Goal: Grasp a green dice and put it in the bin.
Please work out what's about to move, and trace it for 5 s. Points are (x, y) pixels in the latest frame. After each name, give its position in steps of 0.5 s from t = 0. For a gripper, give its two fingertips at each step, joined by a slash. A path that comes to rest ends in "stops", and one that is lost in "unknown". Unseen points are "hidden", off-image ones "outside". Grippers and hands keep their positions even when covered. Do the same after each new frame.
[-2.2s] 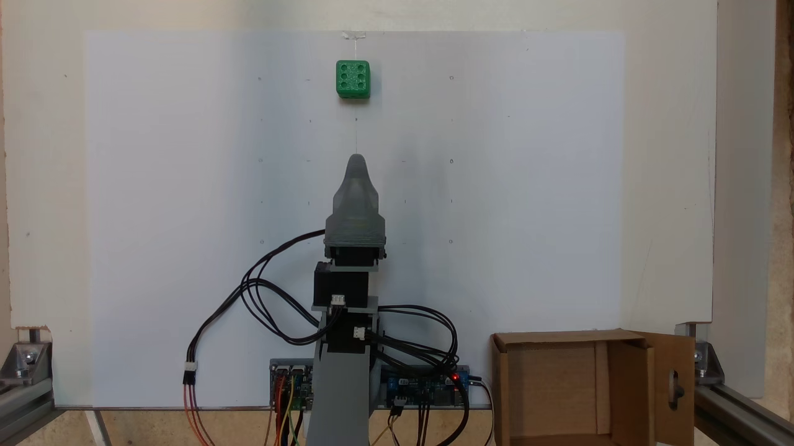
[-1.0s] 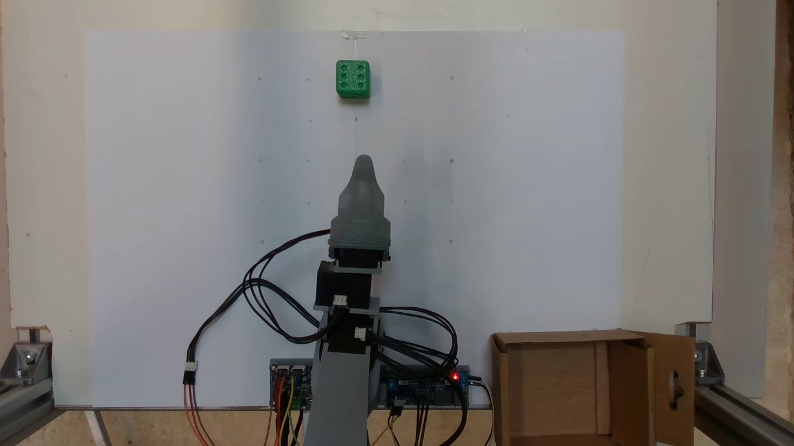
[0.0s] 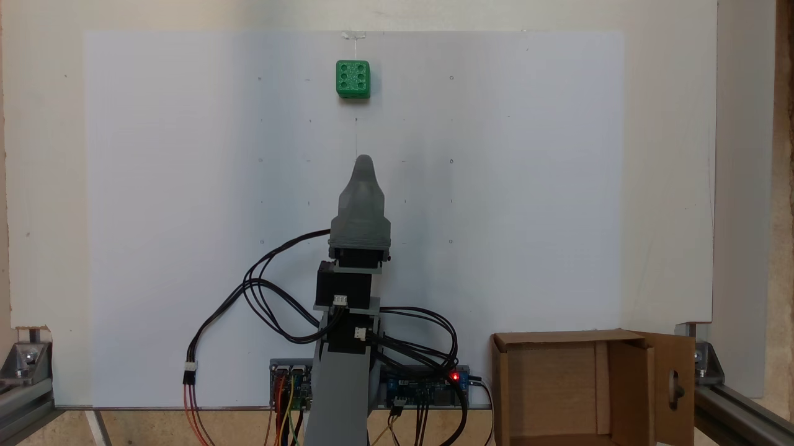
gripper: (361, 194)/(360, 176) (363, 170)/(362, 162) (365, 109)/(362, 135) (360, 87)/(356, 136) (362, 36)/(357, 94) (357, 41)/(353, 97) (356, 33)/(350, 90) (357, 27)/(351, 81) (357, 28)/(351, 82) stops

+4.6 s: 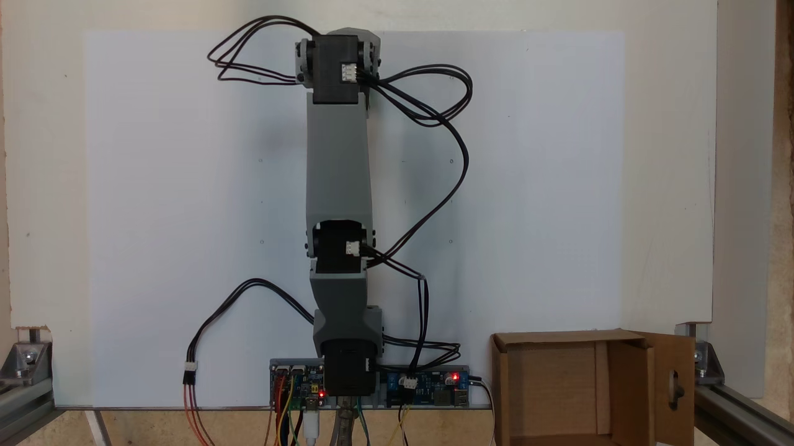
gripper: (358, 33)/(352, 85) (360, 35)/(353, 86) (360, 40)/(353, 89) (359, 37)/(352, 86) (357, 38)/(352, 86) (358, 41)/(352, 89) (361, 42)/(355, 89) (362, 43)/(355, 89) (362, 41)/(355, 87) (362, 42)/(356, 86) (362, 50)/(357, 85)

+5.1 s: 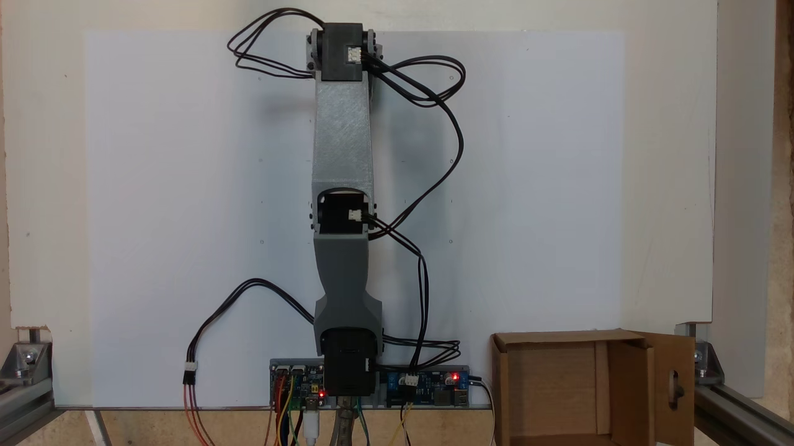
green dice: hidden hidden hidden hidden hidden (551, 361) (556, 394) (570, 397) (577, 393) stops
gripper: (361, 50)/(356, 86) (360, 62)/(357, 85) (360, 66)/(356, 91) (383, 103)/(376, 129) (527, 189)/(508, 208) (597, 358)/(569, 363) (605, 394)/(578, 394) (631, 399)/(590, 399) (681, 380)/(629, 373) (562, 107)/(517, 145) (364, 64)/(357, 116)

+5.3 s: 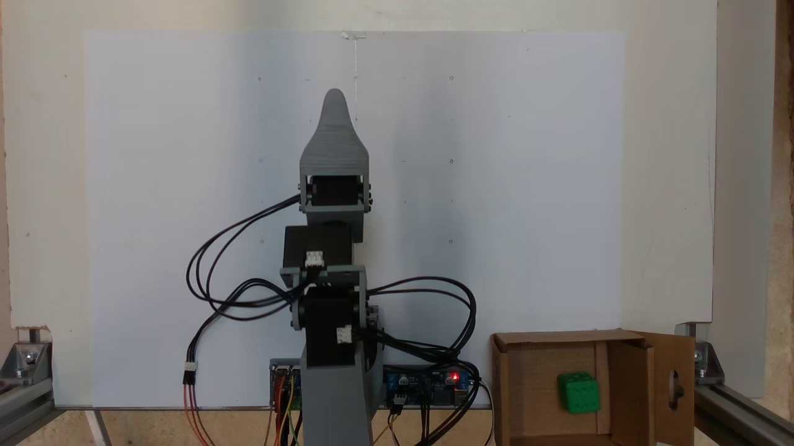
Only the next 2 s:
gripper: (330, 81)/(330, 121) (339, 110)/(339, 135) (348, 143)/(347, 149) (347, 183)/(346, 172) (346, 187)/(344, 173)

